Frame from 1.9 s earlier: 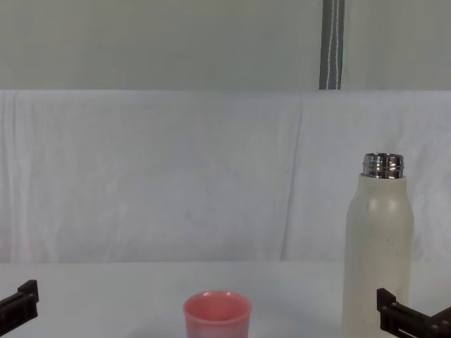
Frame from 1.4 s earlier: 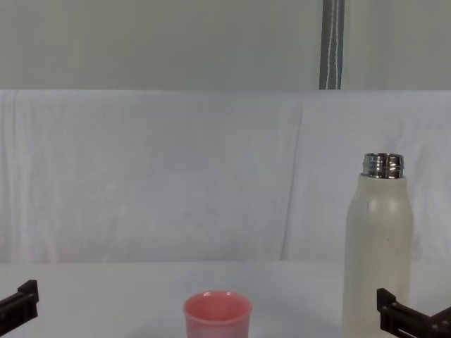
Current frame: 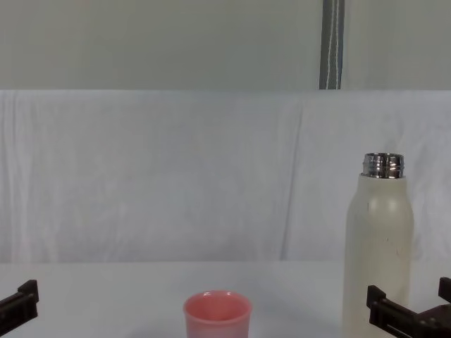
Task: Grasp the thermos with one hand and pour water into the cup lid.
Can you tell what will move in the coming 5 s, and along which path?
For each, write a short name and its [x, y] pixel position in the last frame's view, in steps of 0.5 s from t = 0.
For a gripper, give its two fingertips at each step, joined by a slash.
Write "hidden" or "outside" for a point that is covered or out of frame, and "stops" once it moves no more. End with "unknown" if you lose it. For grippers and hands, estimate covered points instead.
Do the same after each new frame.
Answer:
robot's right gripper: [369, 286]/[438, 282] [364, 283]/[429, 276] [356, 278]/[417, 271] [354, 274]/[413, 267] [351, 276]/[409, 270] [349, 268]/[405, 262] [346, 264]/[402, 258] [340, 260]/[395, 253] [336, 257]/[391, 249] stops

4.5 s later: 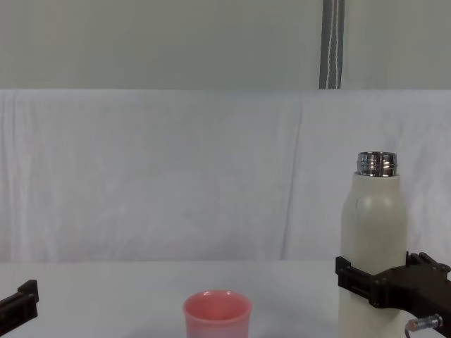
cream thermos bottle: [373, 254] [375, 247] [370, 229] [357, 198] [352, 184] [343, 199] [336, 220] [331, 235] [327, 246] [325, 253] [325, 260]
robot's right gripper: [337, 257]/[389, 250] [337, 256]/[390, 249] [335, 232]/[386, 221] [322, 204]/[370, 178] [320, 201]/[362, 162] [318, 222]/[351, 170] [321, 242]/[343, 184] [323, 260]/[339, 198] [310, 277]/[324, 213] [313, 285]/[321, 220] [317, 289]/[322, 225]

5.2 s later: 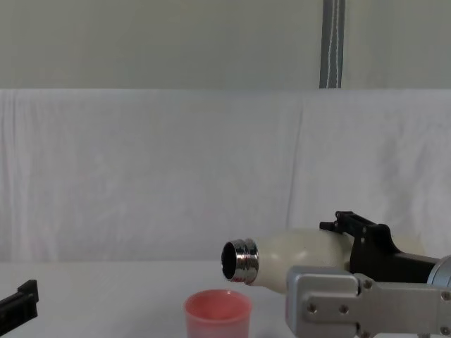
cream thermos bottle: [326, 263] [329, 261] [332, 259] [335, 257] [333, 252] [330, 250] [328, 249] [327, 249] [325, 247] [329, 234] [346, 210]
robot's right gripper: [318, 290]/[322, 226] [322, 286]/[324, 222] [325, 284]/[327, 221] [327, 282]/[329, 219] [326, 276]/[328, 214] [323, 274]/[324, 211] [321, 272]/[322, 210] [322, 273]/[322, 210] [321, 273]/[323, 210] [305, 260]/[325, 199] [314, 218]/[352, 169]

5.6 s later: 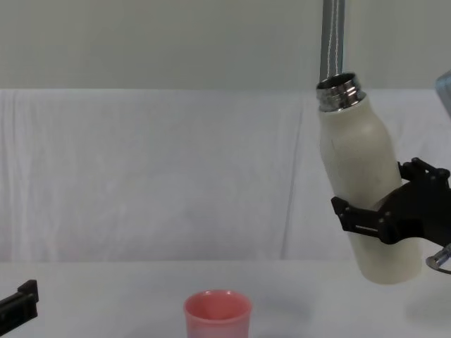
cream thermos bottle: [367, 182] [389, 194] [403, 219] [413, 238] [416, 246] [417, 252] [417, 254] stops
robot's right gripper: [333, 196]/[382, 164] [352, 200]/[404, 179] [366, 220]/[419, 207] [376, 239]/[430, 229] [379, 252]/[433, 244] [379, 257]/[433, 249] [379, 257]/[433, 250] [380, 260]/[433, 253] stops

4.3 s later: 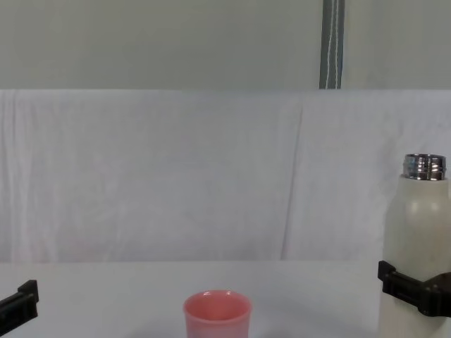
robot's right gripper: [380, 261]/[435, 254] [379, 261]/[435, 254] [381, 260]/[437, 254] [385, 260]/[442, 254] [388, 261]/[446, 255] [397, 264]/outside [409, 270]/outside [404, 276]/outside [380, 286]/[445, 276] [377, 295]/[444, 285] [378, 295]/[444, 285]

